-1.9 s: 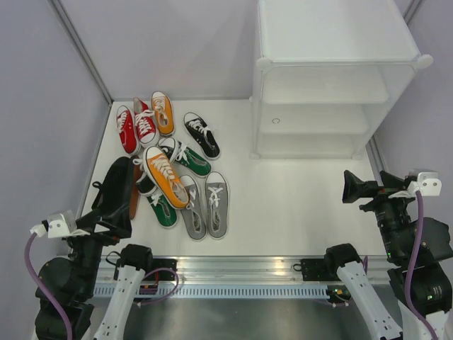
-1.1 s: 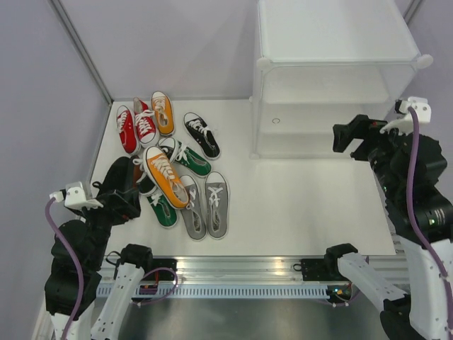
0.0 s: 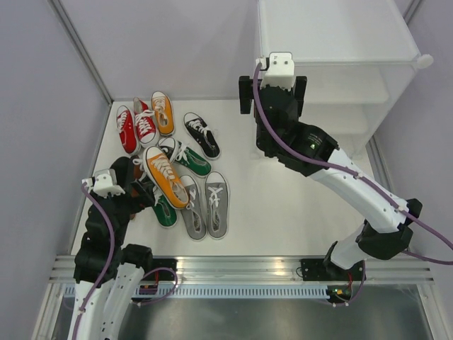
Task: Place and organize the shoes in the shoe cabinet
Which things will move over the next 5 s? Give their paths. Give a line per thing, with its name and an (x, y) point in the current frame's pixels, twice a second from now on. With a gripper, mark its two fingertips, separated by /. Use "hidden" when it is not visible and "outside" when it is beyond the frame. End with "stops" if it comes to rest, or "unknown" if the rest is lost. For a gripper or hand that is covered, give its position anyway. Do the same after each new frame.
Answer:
robot's right gripper: (254, 88)/(288, 88) (282, 62)/(317, 70) (276, 68)/(309, 76) (275, 68)/(307, 78) (275, 68)/(305, 81) (271, 73)/(299, 87) (275, 66)/(301, 84) (274, 67)/(299, 86) (274, 67)/(298, 87) (277, 62)/(300, 84) (275, 68)/(294, 85)

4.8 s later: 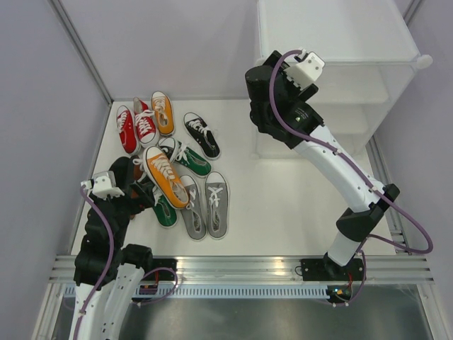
white shoe cabinet: (329, 74) (335, 73) (340, 73) (345, 75) (346, 75) (346, 75) (346, 75) (346, 75) (346, 75) (346, 75) (347, 71)
translucent cabinet door: (326, 109) (333, 109) (347, 115) (376, 132) (388, 138) (394, 140) (396, 142) (400, 145) (402, 147) (402, 147) (395, 142)
robot's right gripper: (273, 67)/(296, 87) (283, 72)/(298, 86) (300, 91)/(316, 102) (349, 123)/(366, 135) (396, 146)/(417, 166) (403, 123)/(433, 139) (328, 127)/(363, 134) (379, 137)/(413, 157) (284, 112)/(315, 114) (273, 92)/(300, 95) (260, 74)/(286, 76)

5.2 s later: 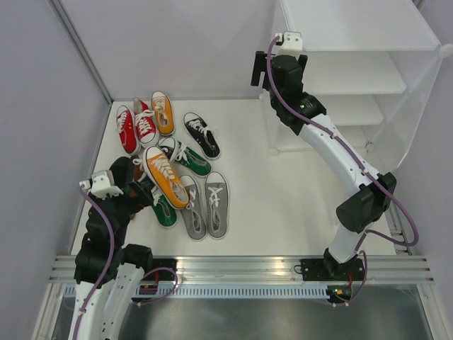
translucent cabinet door: (391, 140) (394, 142) (395, 142) (410, 148) (414, 151) stops
robot's left gripper: (122, 189)/(147, 181) (123, 189)/(148, 181) (123, 189)/(148, 181) (123, 189)/(148, 181) (123, 189)/(148, 181) (123, 189)/(148, 181) (128, 188)/(152, 181) (138, 185)/(162, 180) (143, 186)/(166, 177) (152, 186)/(173, 176) (147, 175)/(169, 164)
robot's right gripper: (258, 69)/(285, 71) (262, 83)/(290, 85) (313, 132)/(344, 140) (398, 154)/(423, 181) (378, 144)/(411, 162) (288, 120)/(317, 121) (265, 89)/(291, 89) (257, 83)/(283, 81) (274, 117)/(301, 115) (277, 164)/(297, 161) (238, 165)/(255, 160)

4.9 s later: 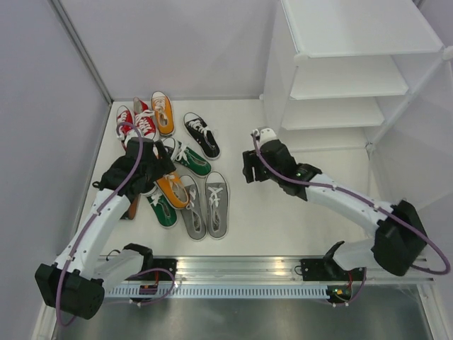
black sneaker: (202, 135) (202, 135) (202, 135) (235, 155) (258, 176) (258, 176) (258, 176) (258, 176) (259, 177) (266, 183) (294, 164)
robot's left gripper: (149, 175)/(171, 164) (136, 175)/(159, 165) stops
robot's right gripper: (244, 171)/(261, 165) (209, 147)/(224, 141) (208, 145)/(208, 145) (241, 164)/(241, 164) (263, 194)/(276, 190) (262, 194)/(270, 192) (256, 188)/(263, 186) (257, 194)/(261, 192) (257, 197)/(262, 195) (264, 201)/(264, 201) (285, 182)/(285, 182)

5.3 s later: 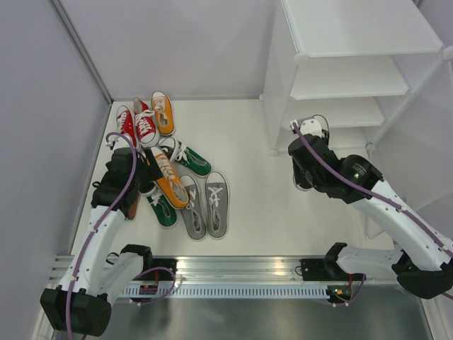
black sneaker: (311, 152) (323, 109) (328, 82) (329, 73) (328, 69) (332, 67) (347, 66) (368, 65) (373, 62) stops
robot's right gripper: (299, 168)/(299, 168) (317, 124)/(317, 124) (315, 98)/(315, 98) (318, 79)/(331, 73) (318, 87)/(350, 86) (315, 100)/(339, 103) (336, 96)/(355, 98) (365, 88)/(384, 92) (368, 75)/(387, 76) (370, 72)/(396, 75) (366, 86)/(392, 94)

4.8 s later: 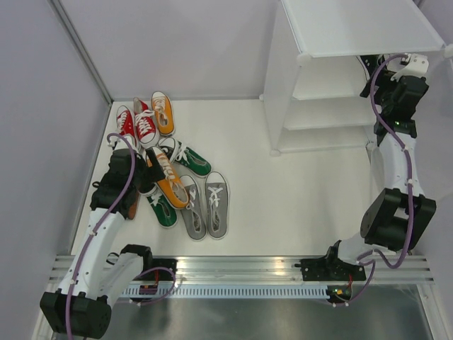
robot's right gripper: (369, 81)/(395, 87) (319, 110)/(340, 113) (275, 126)/(291, 125) (276, 109)/(276, 109) (267, 113)/(285, 112) (339, 111)/(361, 119) (441, 136)/outside (391, 90)/(416, 106) (365, 80)/(389, 88) (366, 71)/(390, 76) (382, 69)/(382, 69)

